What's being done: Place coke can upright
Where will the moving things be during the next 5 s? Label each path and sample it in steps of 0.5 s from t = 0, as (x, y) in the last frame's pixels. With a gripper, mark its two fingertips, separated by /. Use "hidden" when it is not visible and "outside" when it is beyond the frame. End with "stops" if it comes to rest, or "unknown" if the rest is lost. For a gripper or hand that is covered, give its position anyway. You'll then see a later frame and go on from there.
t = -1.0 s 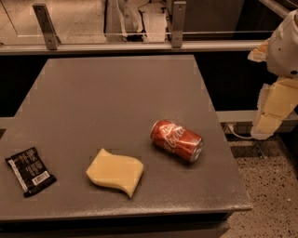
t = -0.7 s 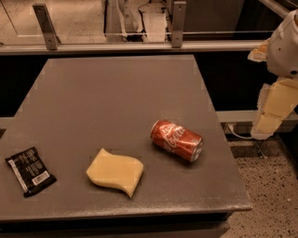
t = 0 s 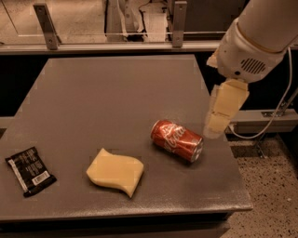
red coke can: (177, 141) (177, 141) (177, 141) (177, 141) (176, 141) (178, 138) (183, 128) (187, 119) (194, 113) (184, 112) (171, 110)
robot gripper: (211, 136)/(208, 63) (169, 153)/(177, 84) (157, 165)/(168, 100) (154, 168)/(166, 109) (155, 159)/(165, 119) (158, 146)/(166, 123) (164, 133)/(166, 112) (170, 120)/(167, 102) (178, 113)/(174, 94) (171, 111)/(169, 89) (163, 109)/(165, 84)

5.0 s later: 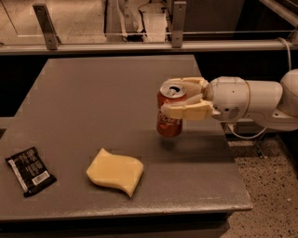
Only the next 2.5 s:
red coke can: (171, 110) (165, 111) (162, 113) (160, 114) stops
robot gripper: (163, 109)/(165, 84) (158, 111)/(160, 86) (155, 114)/(158, 88) (155, 122)/(161, 84) (163, 133)/(171, 76) (169, 137)/(177, 72)

